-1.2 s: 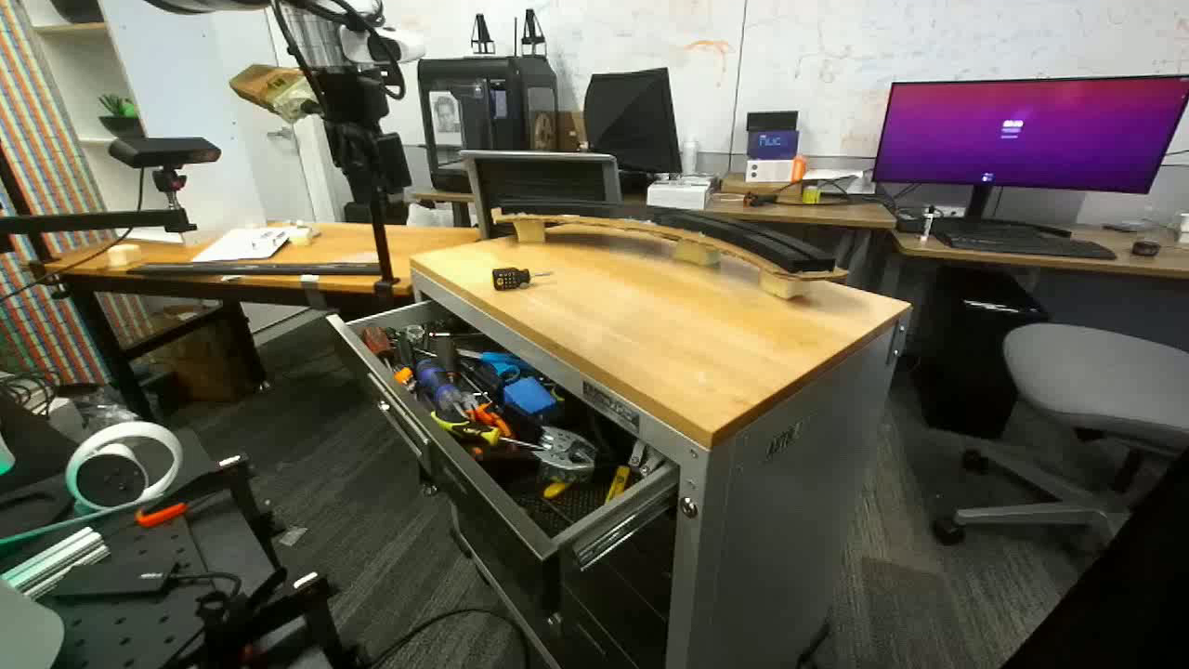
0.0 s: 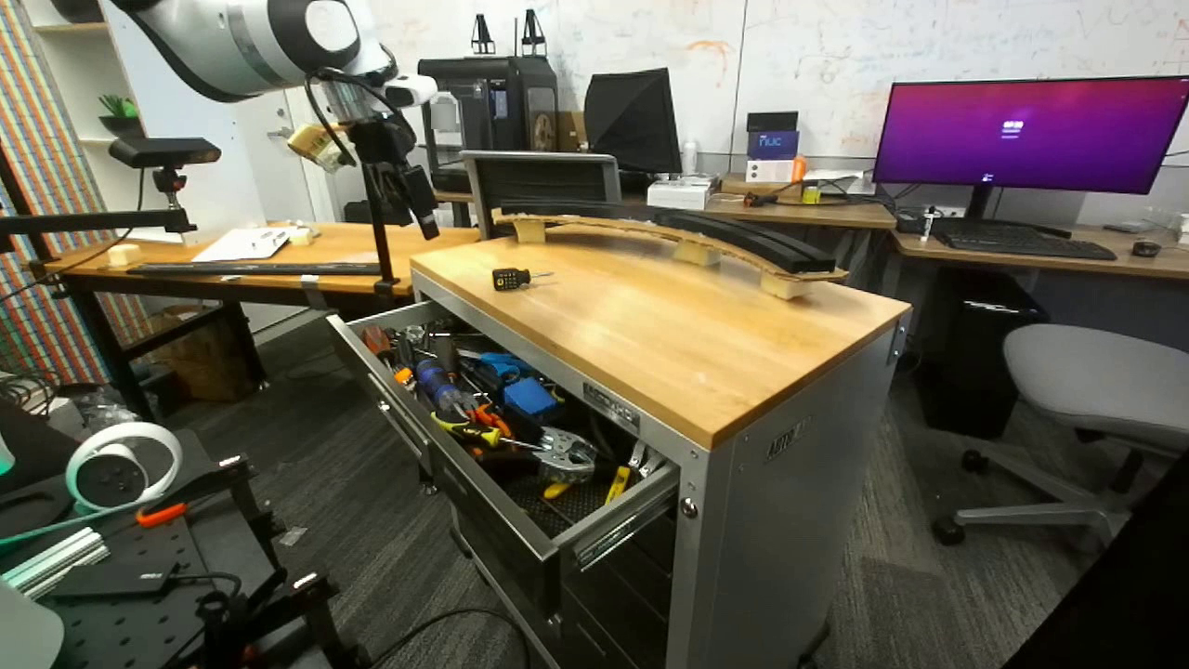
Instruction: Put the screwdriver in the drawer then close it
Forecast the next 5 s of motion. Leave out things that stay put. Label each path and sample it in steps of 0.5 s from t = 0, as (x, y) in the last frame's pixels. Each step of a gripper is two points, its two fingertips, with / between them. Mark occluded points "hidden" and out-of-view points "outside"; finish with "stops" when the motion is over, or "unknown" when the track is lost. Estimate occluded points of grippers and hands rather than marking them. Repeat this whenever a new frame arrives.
stubby black and yellow screwdriver: (517, 279) (517, 279) (517, 279) (514, 279) (475, 281) (397, 301) (379, 321) (427, 342) stops
gripper: (434, 237)/(409, 225) (501, 237)/(478, 232) (530, 271)/(512, 266) (526, 278)/(518, 275) (496, 278)/(483, 277) (414, 304)/(398, 305) (396, 304)/(382, 307) (426, 288)/(400, 298) (426, 307)/(384, 323) (362, 360)/(338, 364) (334, 394)/(331, 392)

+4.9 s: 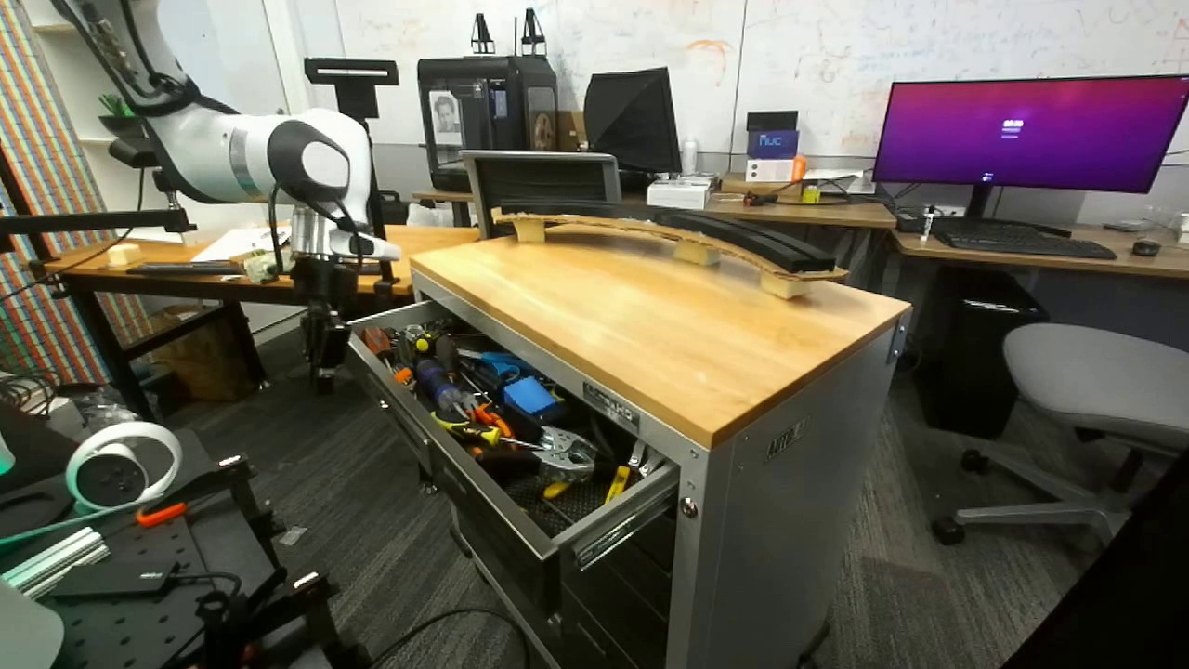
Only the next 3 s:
black-fronted metal tool drawer: (496, 429) (510, 426) (521, 422) (531, 417) (542, 412) stops
gripper: (327, 395)/(321, 391) (357, 378)/(354, 376) (401, 352)/(399, 351) (442, 323)/(440, 322) (444, 327)/(433, 326) (413, 383)/(383, 378) (395, 318)/(363, 315)

